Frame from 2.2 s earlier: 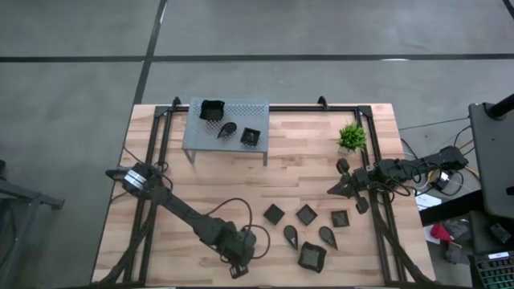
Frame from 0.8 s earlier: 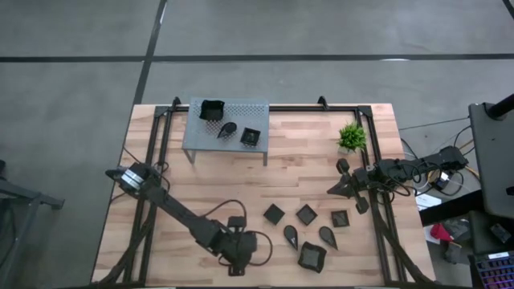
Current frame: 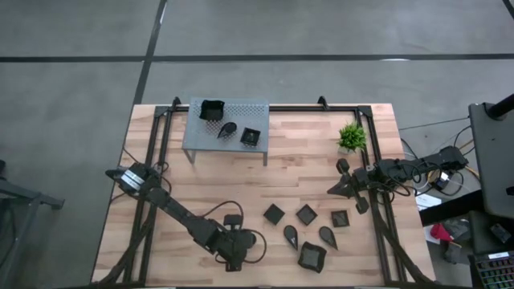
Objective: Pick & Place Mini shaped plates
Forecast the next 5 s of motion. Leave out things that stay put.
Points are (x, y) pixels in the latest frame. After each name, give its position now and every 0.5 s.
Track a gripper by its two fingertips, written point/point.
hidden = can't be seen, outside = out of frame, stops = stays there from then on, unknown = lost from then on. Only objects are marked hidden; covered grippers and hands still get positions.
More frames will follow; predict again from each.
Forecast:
black teardrop mini plate: (250, 242) (249, 239) (246, 206) (240, 160) (234, 136) hidden hidden hidden (228, 129) stops
robot's left gripper: (246, 243)/(246, 249) (247, 246)/(247, 246) (242, 216)/(242, 216) (240, 157)/(240, 157) (232, 134)/(232, 134) (231, 132)/(231, 132) (230, 130)/(231, 132) (230, 131)/(232, 135) (240, 156)/(241, 159) (261, 199)/(261, 204) (269, 214)/(268, 218)

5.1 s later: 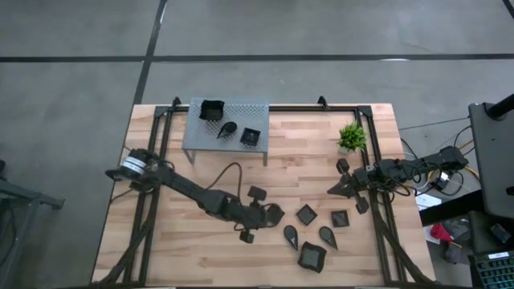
black square mini plate: (274, 214) (274, 214) (273, 213) (268, 207) (246, 181) (237, 153) (246, 142) (249, 139) stops
robot's left gripper: (269, 215)/(268, 219) (271, 219)/(270, 223) (271, 218)/(270, 220) (268, 214)/(268, 214) (238, 183)/(238, 183) (234, 160)/(234, 160) (244, 143)/(244, 143) (248, 141)/(248, 141) (249, 139)/(249, 140) (247, 134)/(247, 138) (246, 135)/(246, 139)

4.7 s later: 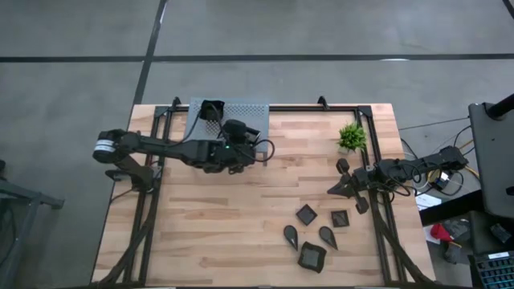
robot's left gripper: (247, 134)/(247, 138) (245, 135)/(245, 139) (241, 169)/(241, 169) (231, 193)/(231, 193) (209, 192)/(209, 192) (198, 189)/(198, 189) stops
robot's right gripper: (328, 192)/(328, 192) (328, 192)/(328, 192) (328, 192)/(328, 192) (328, 192)/(328, 192) (328, 192)/(328, 192) (328, 192)/(328, 192) (328, 192)/(328, 192) (328, 192)/(328, 192) (327, 190)/(327, 190) (330, 186)/(330, 186) (317, 192)/(317, 192)

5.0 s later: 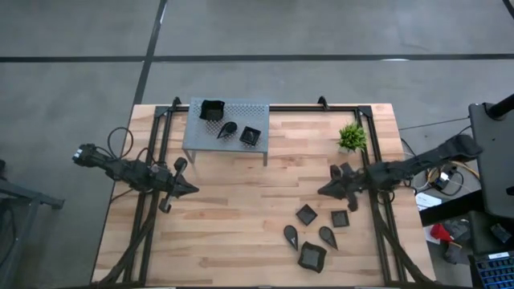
black square mini plate: (307, 214) (307, 214) (307, 214) (307, 214) (305, 213) (295, 204) (277, 179) (267, 152) (256, 138) (251, 131) (251, 130)
robot's right gripper: (317, 192)/(317, 192) (311, 199)/(312, 197) (308, 212)/(310, 209) (311, 211)/(314, 208) (311, 210)/(311, 209) (299, 200)/(299, 200) (280, 177)/(280, 177) (273, 143)/(273, 143) (260, 128)/(260, 128) (256, 125)/(256, 125) (254, 121)/(254, 121)

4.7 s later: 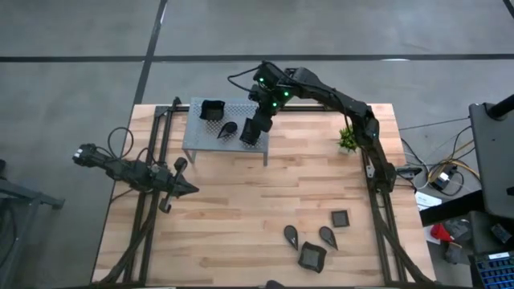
robot's right gripper: (254, 122)/(254, 121) (253, 123)/(253, 123) (252, 126)/(252, 126) (253, 127)/(254, 126) (257, 132)/(259, 128) (271, 170)/(272, 165) (303, 188)/(303, 183) (333, 195)/(336, 192) (342, 213)/(346, 211) stops

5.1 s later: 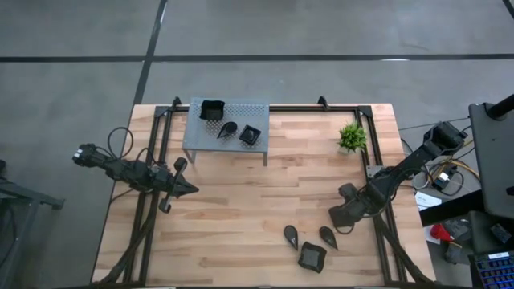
black square mini plate: (340, 218) (336, 218) (323, 208) (304, 183) (283, 157) (266, 140) (256, 134) (251, 133) stops
robot's right gripper: (343, 215)/(346, 214) (340, 214)/(341, 214) (326, 204)/(326, 204) (303, 175)/(303, 175) (282, 146)/(282, 146) (266, 133)/(266, 133) (252, 125)/(252, 125) (251, 125)/(251, 125) (251, 125)/(251, 125) (251, 125)/(253, 121) (267, 136)/(268, 131)

